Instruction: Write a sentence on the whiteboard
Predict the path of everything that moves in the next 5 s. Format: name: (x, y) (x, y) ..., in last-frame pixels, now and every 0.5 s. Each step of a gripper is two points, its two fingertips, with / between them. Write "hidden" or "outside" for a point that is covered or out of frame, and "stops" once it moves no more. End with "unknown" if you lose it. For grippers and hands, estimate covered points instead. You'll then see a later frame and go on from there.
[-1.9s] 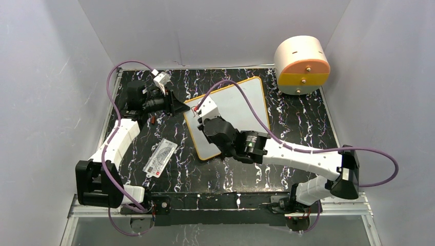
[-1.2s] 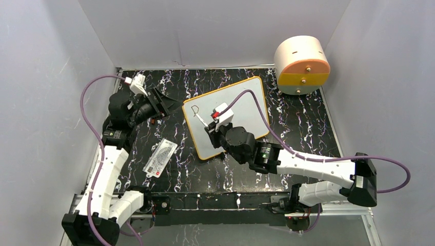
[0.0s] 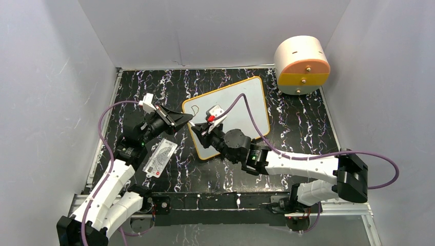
white marker pen: (196, 126) (195, 126) (195, 123) (195, 121) (195, 120) (196, 121) (205, 116) (209, 116) stops
robot's left gripper: (192, 116)/(192, 115) (188, 114)/(188, 113) (188, 113)/(188, 112) (188, 113)/(188, 112) (188, 113)/(188, 112) (189, 115)/(189, 113) (177, 104)/(182, 101) (174, 99)/(182, 99) (184, 100)/(187, 100) (189, 104)/(190, 105) (190, 107)/(191, 107)
robot's right gripper: (192, 126)/(194, 125) (192, 126)/(205, 117) (190, 125)/(198, 119) (188, 119)/(195, 114) (187, 118)/(191, 115) (190, 119)/(192, 118) (205, 116)/(206, 115) (212, 117)/(213, 116) (213, 117)/(214, 116) (211, 116)/(212, 115) (209, 116)/(211, 115)

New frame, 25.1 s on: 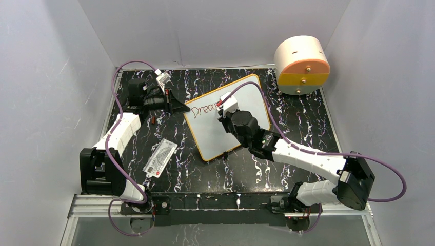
white marker pen: (222, 113) (222, 111) (223, 109) (225, 110) (225, 110) (224, 109) (224, 107) (226, 106) (228, 107) (230, 107) (232, 105)
robot's right gripper: (222, 113)/(223, 112) (221, 109)/(223, 109) (222, 107)/(224, 107) (226, 111)/(227, 110) (226, 111)/(227, 110) (225, 109)/(226, 108) (225, 106)/(226, 105) (228, 106)/(229, 105) (229, 108)/(231, 107) (231, 107)/(233, 107) (232, 105)/(233, 105)

